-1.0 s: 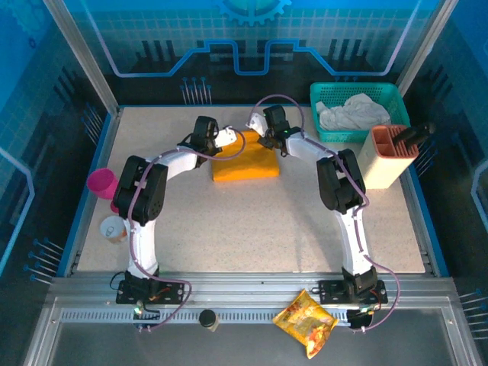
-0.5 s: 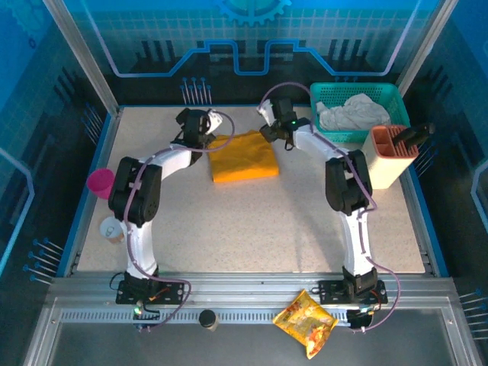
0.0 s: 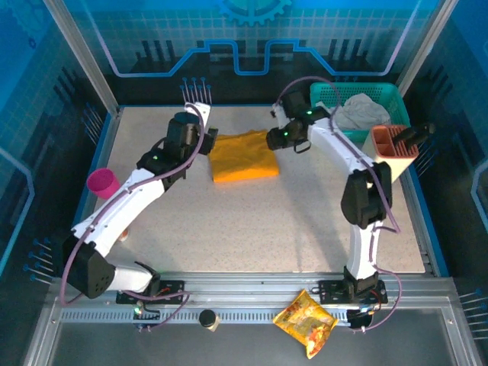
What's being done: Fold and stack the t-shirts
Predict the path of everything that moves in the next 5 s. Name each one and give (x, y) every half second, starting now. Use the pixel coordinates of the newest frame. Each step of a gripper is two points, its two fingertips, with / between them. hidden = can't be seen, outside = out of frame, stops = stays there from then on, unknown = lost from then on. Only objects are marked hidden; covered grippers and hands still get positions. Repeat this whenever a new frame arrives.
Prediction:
orange folded t-shirt: (243, 156) (243, 156) (244, 154) (246, 147) (247, 141) (249, 134) stops
robot's left gripper: (187, 123)/(209, 129) (209, 176)/(209, 176) (213, 178)/(213, 178) (216, 157)/(216, 157) (215, 136)/(215, 136) (218, 133)/(219, 133) (218, 129)/(218, 129) (184, 109)/(201, 111) (145, 174)/(173, 172) (160, 172)/(185, 172) (159, 169)/(184, 169)
robot's right gripper: (271, 145)/(283, 142) (263, 169)/(271, 168) (263, 172)/(270, 171) (265, 154)/(272, 154) (269, 142)/(275, 143) (269, 144)/(276, 145) (269, 135)/(279, 136) (298, 135)/(313, 133) (322, 181)/(342, 179) (318, 179)/(340, 176) (313, 169)/(338, 164)

